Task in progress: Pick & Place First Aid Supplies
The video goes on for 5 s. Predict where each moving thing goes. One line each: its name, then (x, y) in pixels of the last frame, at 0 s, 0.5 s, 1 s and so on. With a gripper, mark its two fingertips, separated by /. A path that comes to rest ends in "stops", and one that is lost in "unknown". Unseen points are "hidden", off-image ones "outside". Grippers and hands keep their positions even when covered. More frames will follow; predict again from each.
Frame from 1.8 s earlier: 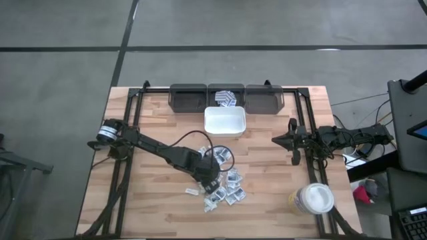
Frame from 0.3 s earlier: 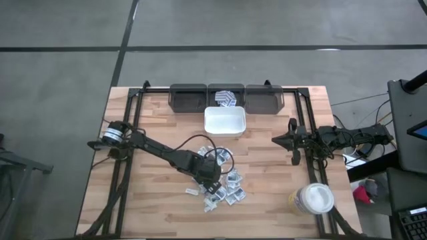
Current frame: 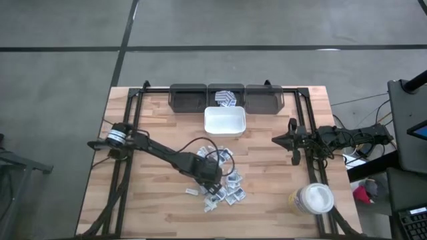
robot's left gripper: (210, 179)/(214, 183) (204, 177)/(208, 182) (204, 176)/(207, 180) (205, 176)/(206, 177) (208, 176)/(208, 176) (211, 176)/(211, 176) (215, 172)/(215, 172) (214, 159)/(214, 159) (215, 141)/(215, 141) (222, 111)/(222, 111) (228, 87)/(228, 87)

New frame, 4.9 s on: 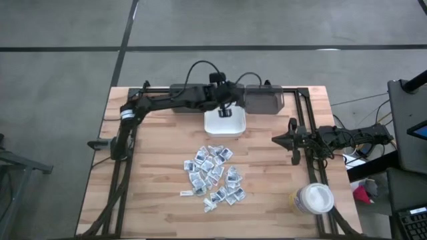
robot's left gripper: (227, 90)/(227, 90) (234, 87)/(234, 87) (232, 93)/(232, 93) (232, 92)/(233, 93) (229, 97)/(231, 100) (216, 136)/(218, 140) (203, 175)/(205, 179) (192, 191)/(194, 195) (189, 192)/(191, 196) (187, 189)/(189, 196) (184, 188)/(186, 195)

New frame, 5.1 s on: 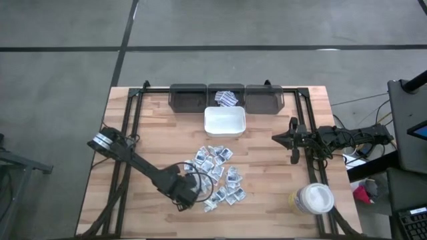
robot's left gripper: (184, 188)/(186, 195) (185, 189)/(186, 193) (185, 190)/(185, 191) (182, 199)/(182, 199) (208, 177)/(208, 177) (220, 137)/(220, 137) (197, 101)/(197, 101) (184, 95)/(184, 95) (187, 97)/(187, 97) (187, 93)/(189, 97) (196, 122)/(197, 127)

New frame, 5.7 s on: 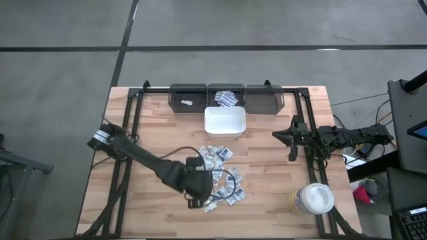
robot's left gripper: (206, 181)/(206, 187) (209, 199)/(208, 207) (209, 199)/(207, 206) (206, 197)/(204, 204) (206, 198)/(206, 206) (205, 200)/(206, 207) (206, 199)/(209, 206) (205, 199)/(210, 203) (204, 197)/(209, 201) (203, 196)/(207, 200) (202, 197)/(205, 199)

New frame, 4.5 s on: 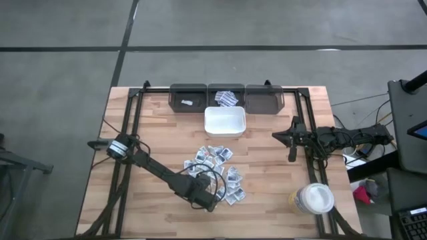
robot's left gripper: (203, 196)/(207, 200) (202, 197)/(205, 199) (202, 196)/(202, 197) (203, 194)/(203, 194) (204, 194)/(204, 195) (207, 191)/(207, 191) (206, 160)/(206, 160) (190, 120)/(190, 120) (177, 83)/(177, 83) (182, 81)/(182, 81) (189, 94)/(189, 94)

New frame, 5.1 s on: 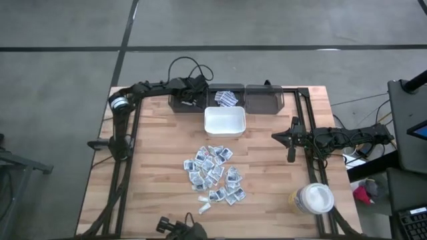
robot's left gripper: (190, 95)/(190, 95) (189, 94)/(190, 95) (195, 103)/(199, 106) (201, 151)/(202, 158) (201, 193)/(202, 199) (208, 212)/(210, 218) (208, 209)/(210, 215) (207, 209)/(209, 215) (201, 206)/(204, 211) (202, 209)/(202, 209) (209, 203)/(209, 203)

